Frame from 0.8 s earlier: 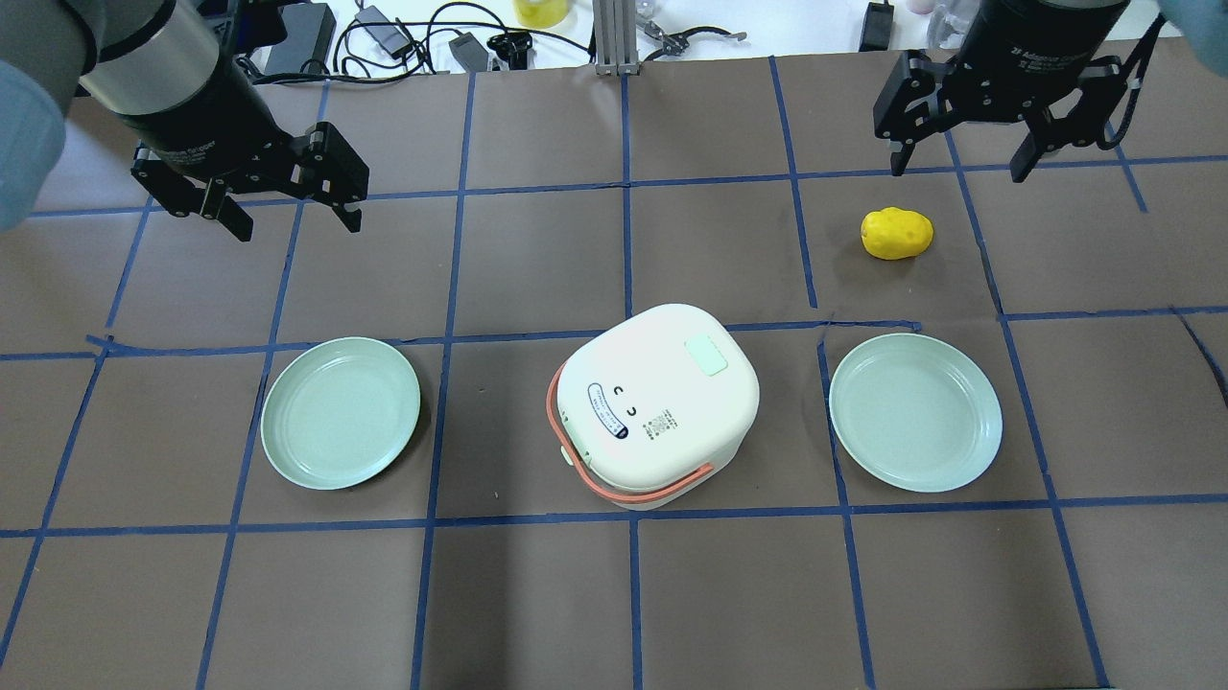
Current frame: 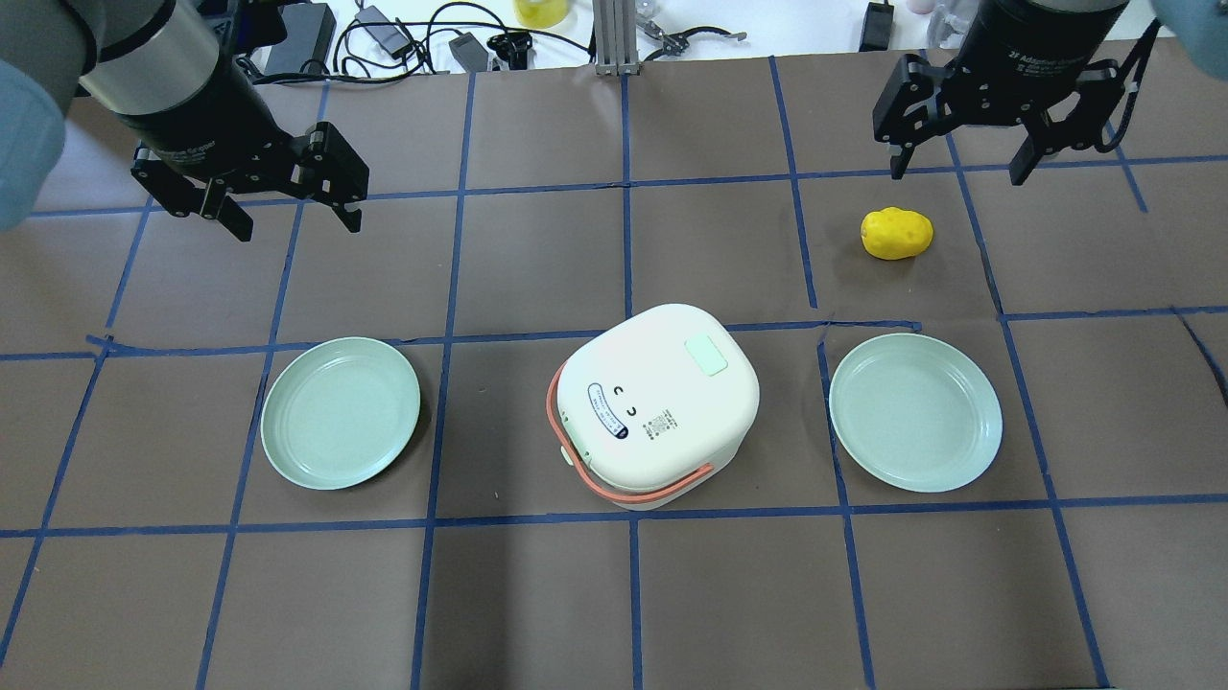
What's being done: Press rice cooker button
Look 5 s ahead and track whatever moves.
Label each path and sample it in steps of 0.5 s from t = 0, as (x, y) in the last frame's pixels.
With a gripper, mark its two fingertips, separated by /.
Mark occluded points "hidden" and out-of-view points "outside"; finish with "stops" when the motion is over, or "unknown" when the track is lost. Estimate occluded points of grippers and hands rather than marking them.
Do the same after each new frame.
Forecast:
robot's right gripper: (901, 170)/(1011, 176) (902, 175)/(1013, 180) (900, 179)/(1009, 183) (857, 193)/(944, 193) (801, 256)/(803, 256) (738, 317)/(738, 317) (717, 334)/(717, 334) (714, 338)/(714, 338) (714, 346)/(714, 346) (710, 334)/(711, 334) (692, 271)/(733, 274)

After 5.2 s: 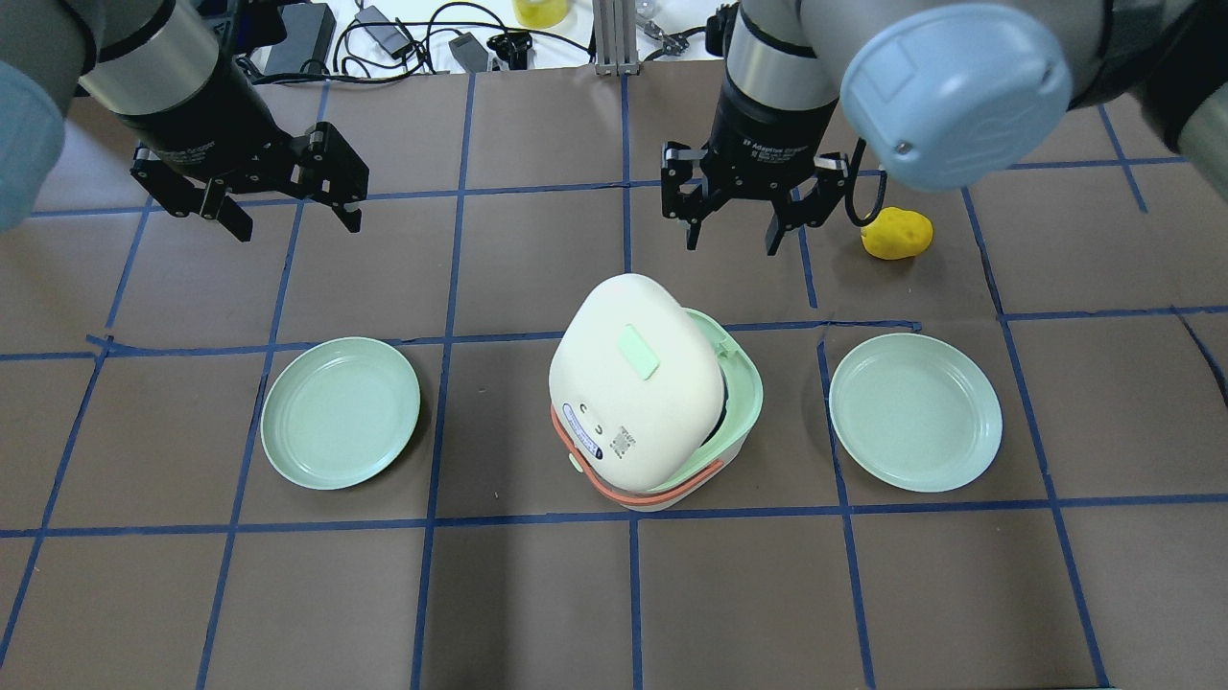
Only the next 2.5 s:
white rice cooker lid: (635, 381) (593, 399) stops
robot's right gripper: (698, 243)/(766, 248) (821, 174)/(923, 179) (863, 152)/(972, 157) (862, 167)/(973, 173) (851, 171)/(960, 179) (847, 175)/(954, 183)

